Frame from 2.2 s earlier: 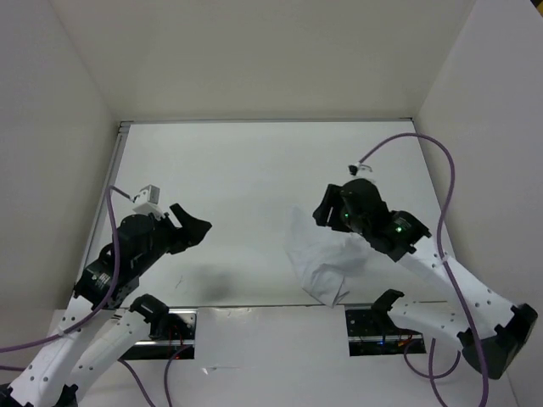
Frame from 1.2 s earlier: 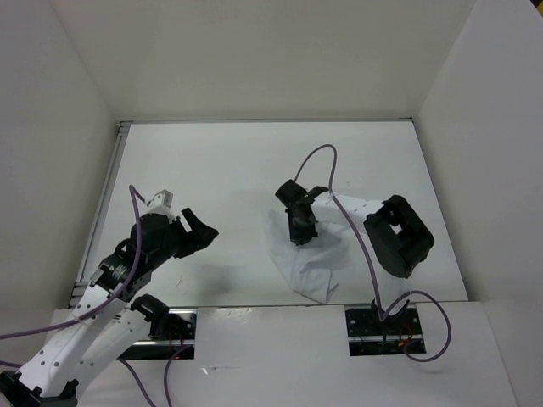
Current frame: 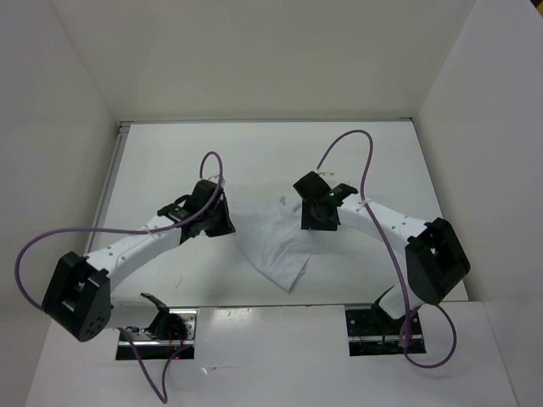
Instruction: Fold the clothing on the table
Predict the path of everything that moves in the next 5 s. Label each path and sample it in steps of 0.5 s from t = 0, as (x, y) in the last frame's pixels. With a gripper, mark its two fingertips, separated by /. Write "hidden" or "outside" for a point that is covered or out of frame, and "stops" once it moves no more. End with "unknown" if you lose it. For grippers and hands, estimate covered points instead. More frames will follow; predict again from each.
white cloth: (275, 241) (276, 235) (272, 223) (264, 217) (264, 217) (277, 206) (279, 206) (280, 206) (284, 207) (289, 209) (295, 211)
robot's left gripper: (234, 229)/(234, 229) (241, 233)/(241, 233) (239, 207)/(239, 207) (232, 201)/(232, 201) (232, 204)/(233, 203) (228, 205)/(246, 201) (226, 221)/(244, 217) (223, 222)/(242, 218) (235, 234)/(250, 232) (253, 238)/(266, 236) (267, 237)/(274, 236)
robot's right gripper: (309, 227)/(324, 228) (309, 235)/(324, 235) (308, 236)/(323, 236) (302, 245)/(315, 245) (299, 245)/(299, 245) (293, 188)/(293, 188) (270, 194)/(270, 194) (304, 160)/(304, 160) (333, 219)/(333, 219) stops

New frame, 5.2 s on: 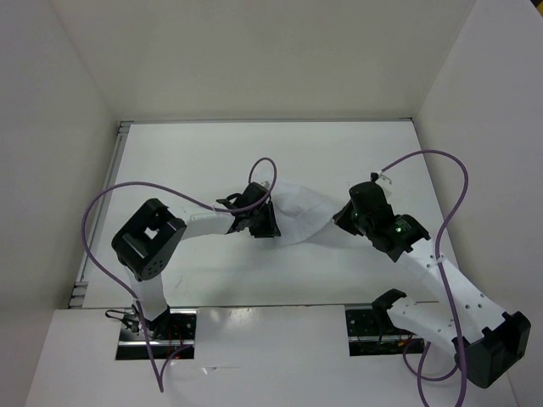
white cloth: (298, 212) (290, 214) (282, 216) (276, 217) (273, 214) (271, 210) (269, 213) (269, 219) (268, 224) (265, 227) (264, 229)
robot's left gripper: (274, 235)/(279, 234) (272, 233)/(272, 233) (235, 172)/(235, 172) (216, 207)/(216, 207) (220, 205)/(220, 205) (230, 176)/(230, 176) (230, 189)/(230, 189) (228, 202)/(228, 202) (226, 226)/(226, 226) (219, 233)/(219, 233) (213, 236)/(217, 235)
robot's right gripper: (336, 217)/(336, 217) (341, 213)/(341, 213) (344, 185)/(344, 185) (345, 200)/(345, 200) (330, 201)/(330, 201) (313, 177)/(313, 177) (312, 183)/(312, 183) (314, 220)/(314, 220) (317, 229)/(317, 229) (315, 236)/(315, 236) (312, 241)/(312, 241)

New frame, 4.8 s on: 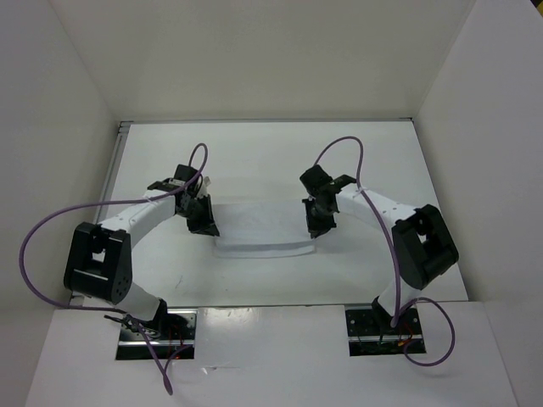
white cloth: (264, 229) (265, 229) (266, 230) (266, 230) (266, 230) (266, 230) (266, 230) (266, 230) (266, 230) (270, 229) (281, 230)
robot's left gripper: (217, 234)/(217, 234) (207, 240)/(217, 237) (233, 214)/(233, 214) (248, 210)/(248, 210) (215, 215)/(229, 212) (211, 235)/(226, 230) (210, 236)/(226, 231) (221, 236)/(222, 236) (223, 235)/(223, 235) (226, 233)/(226, 233) (267, 208)/(267, 208)
robot's right gripper: (314, 236)/(314, 236) (313, 243)/(321, 242) (315, 225)/(327, 225) (305, 223)/(315, 223) (284, 216)/(288, 216) (267, 207)/(267, 207) (266, 214)/(266, 214) (266, 215)/(266, 215) (265, 212)/(265, 212) (262, 211)/(262, 211) (258, 213)/(258, 213)

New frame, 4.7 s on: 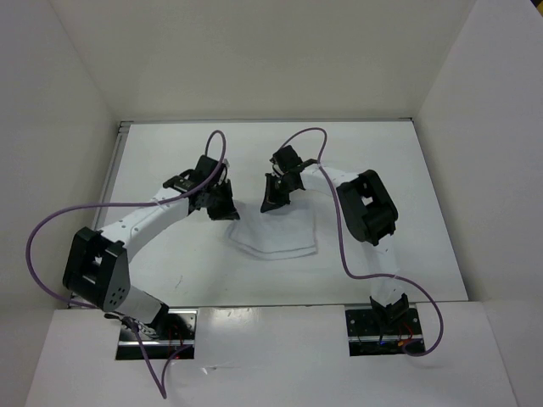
white cloth: (273, 229) (288, 231) (288, 231) (287, 232) (287, 232) (285, 232) (282, 232) (283, 231) (284, 230) (297, 224) (287, 230)
robot's left gripper: (238, 217)/(238, 217) (279, 219)/(279, 219) (284, 223)/(284, 223) (286, 223)/(286, 223) (291, 224)/(291, 224) (297, 220)/(297, 220) (294, 215)/(306, 212) (268, 222)/(276, 220) (266, 239)/(270, 238) (266, 241)/(270, 240) (270, 232)/(280, 230)
robot's right gripper: (262, 211)/(262, 211) (255, 214)/(255, 214) (257, 203)/(257, 203) (302, 196)/(302, 196) (312, 217)/(312, 217) (302, 222)/(302, 222) (311, 222)/(311, 222) (305, 213)/(306, 213) (289, 227)/(291, 227) (306, 213)/(307, 213) (299, 216)/(300, 217)

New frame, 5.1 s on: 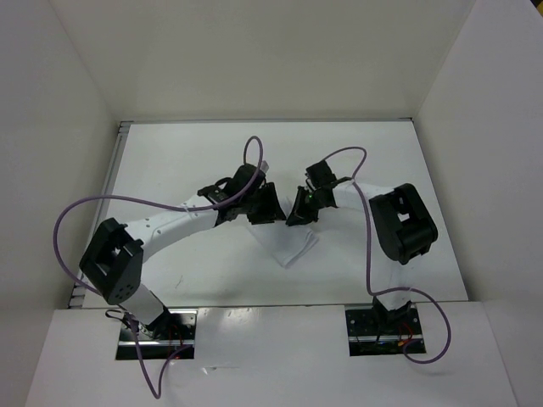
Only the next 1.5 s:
white cloth: (283, 232) (274, 242) (279, 241) (282, 239)
robot's left gripper: (275, 220)/(285, 218) (268, 237)/(268, 237) (268, 245)/(268, 245) (271, 245)/(271, 245)
robot's right gripper: (288, 223)/(289, 224) (280, 232)/(281, 232) (283, 228)/(284, 229) (298, 198)/(299, 199)

